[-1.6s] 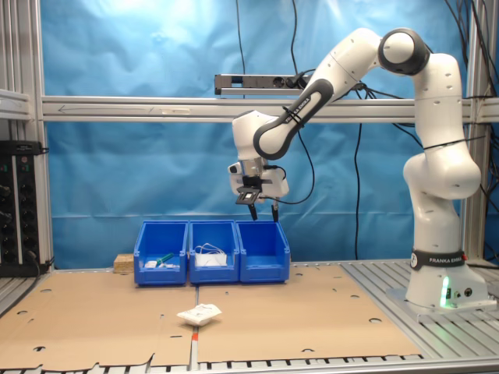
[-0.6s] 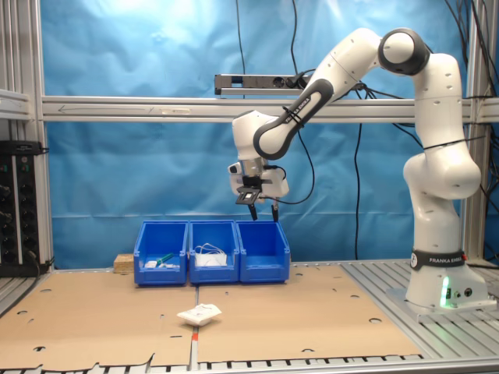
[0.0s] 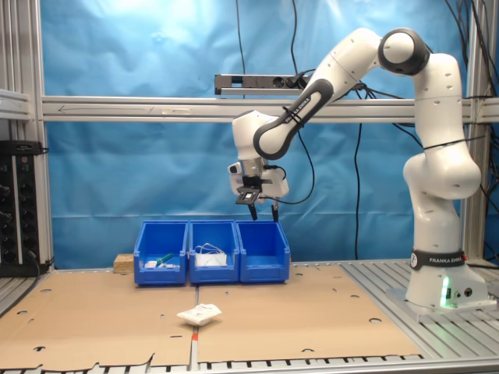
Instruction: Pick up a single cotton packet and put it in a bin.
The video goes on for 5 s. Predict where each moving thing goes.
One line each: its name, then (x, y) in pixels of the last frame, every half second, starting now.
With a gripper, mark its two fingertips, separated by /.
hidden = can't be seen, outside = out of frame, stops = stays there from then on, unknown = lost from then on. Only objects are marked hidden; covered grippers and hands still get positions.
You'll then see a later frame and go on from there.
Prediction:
gripper: (256, 220)/(275, 222) (256, 220)/(275, 222) (256, 220)/(275, 222) (256, 220)/(275, 222) (256, 220)/(275, 222) (256, 220)/(275, 222) (256, 220)/(275, 222) (256, 220)/(275, 222) (256, 220)/(275, 222) (256, 220)/(275, 222) (245, 215)/(267, 217)

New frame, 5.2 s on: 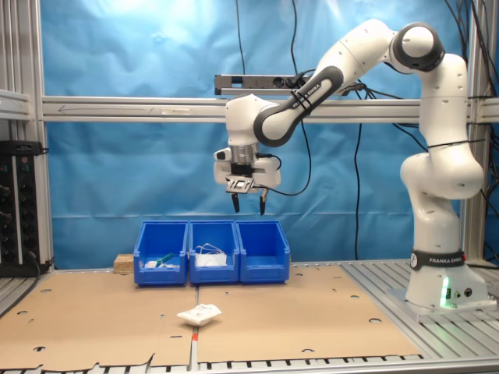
gripper: (238, 212)/(261, 214) (218, 215)/(246, 218) (205, 240)/(235, 241) (207, 261)/(237, 261) (199, 277)/(229, 275) (186, 285)/(217, 284) (179, 294)/(210, 295) (178, 307)/(210, 307) (180, 312)/(212, 312) stops

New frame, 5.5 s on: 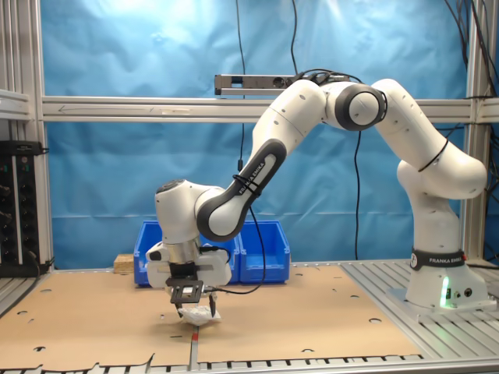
white cotton packet: (199, 315) (198, 315) (198, 316) (198, 316) (198, 316) (198, 316) (198, 316) (200, 318) (200, 318) (200, 317) (193, 296)
gripper: (183, 316)/(213, 315) (185, 323)/(216, 321) (185, 323)/(217, 322) (185, 323)/(216, 321) (184, 321)/(216, 320) (184, 319)/(215, 318) (184, 319)/(215, 318) (189, 319)/(210, 318) (197, 319)/(200, 319) (197, 319)/(200, 319) (192, 304)/(196, 304)

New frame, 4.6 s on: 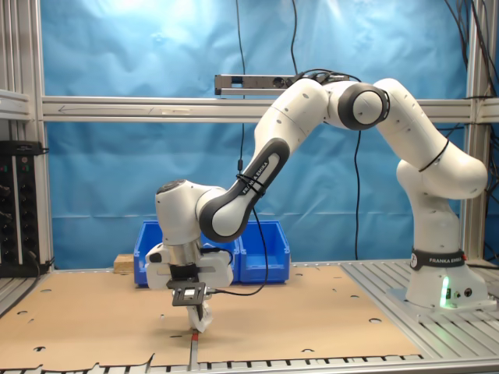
white cotton packet: (200, 317) (192, 291) (194, 258) (202, 233) (216, 221) (233, 214) (245, 210) (252, 207) (259, 204) stops
gripper: (197, 318)/(200, 318) (190, 296)/(193, 296) (184, 256)/(188, 256) (199, 237)/(203, 237) (214, 223)/(217, 224) (230, 218)/(233, 218) (244, 212)/(247, 212) (251, 207)/(254, 208) (258, 205)/(260, 206) stops

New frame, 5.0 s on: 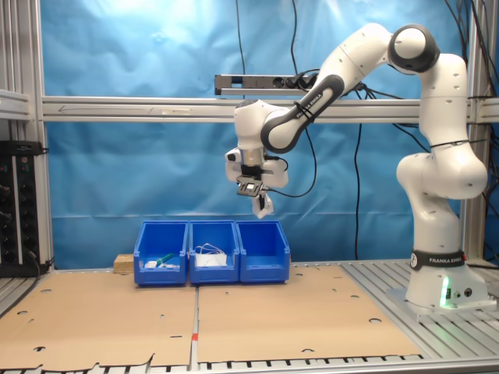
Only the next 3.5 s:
white cotton packet: (263, 205) (263, 205) (263, 206) (262, 212) (260, 234) (258, 255) stops
gripper: (259, 208)/(261, 208) (260, 208)/(262, 208) (260, 208)/(262, 208) (258, 206)/(262, 206) (250, 204)/(268, 207) stops

